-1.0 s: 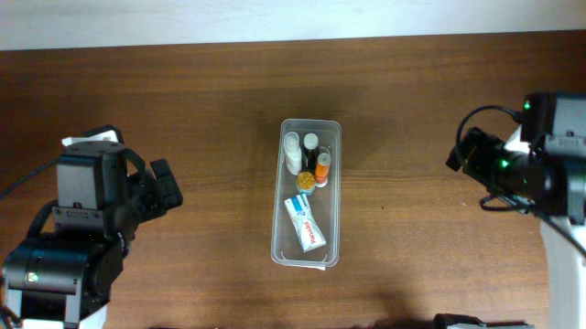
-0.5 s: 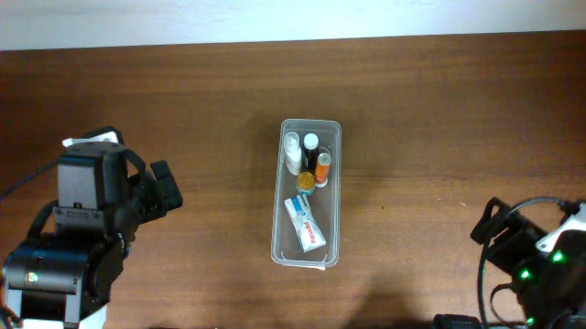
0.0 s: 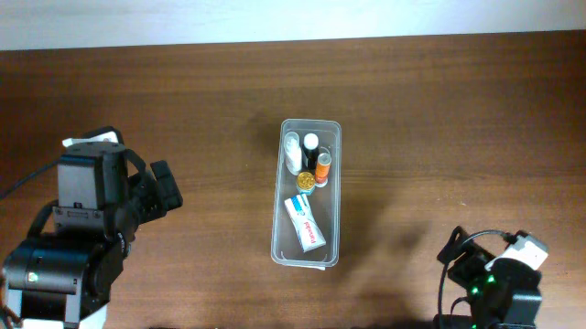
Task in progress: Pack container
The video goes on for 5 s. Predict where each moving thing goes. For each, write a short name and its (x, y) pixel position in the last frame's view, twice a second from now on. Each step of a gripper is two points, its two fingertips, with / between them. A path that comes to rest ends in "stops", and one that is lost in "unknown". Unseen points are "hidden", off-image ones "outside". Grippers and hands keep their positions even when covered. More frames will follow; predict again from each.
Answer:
robot's left gripper: (106, 193)/(164, 173) (106, 193)/(164, 173) (106, 193)/(164, 173) (106, 193)/(164, 173) (106, 193)/(164, 173) (106, 193)/(164, 173) (110, 177)/(169, 162) (155, 209)/(204, 208) (167, 229)/(213, 230) stops
robot's right gripper: (457, 228)/(499, 256) (437, 240)/(477, 262) (443, 217)/(485, 235) (413, 224)/(459, 224) stops

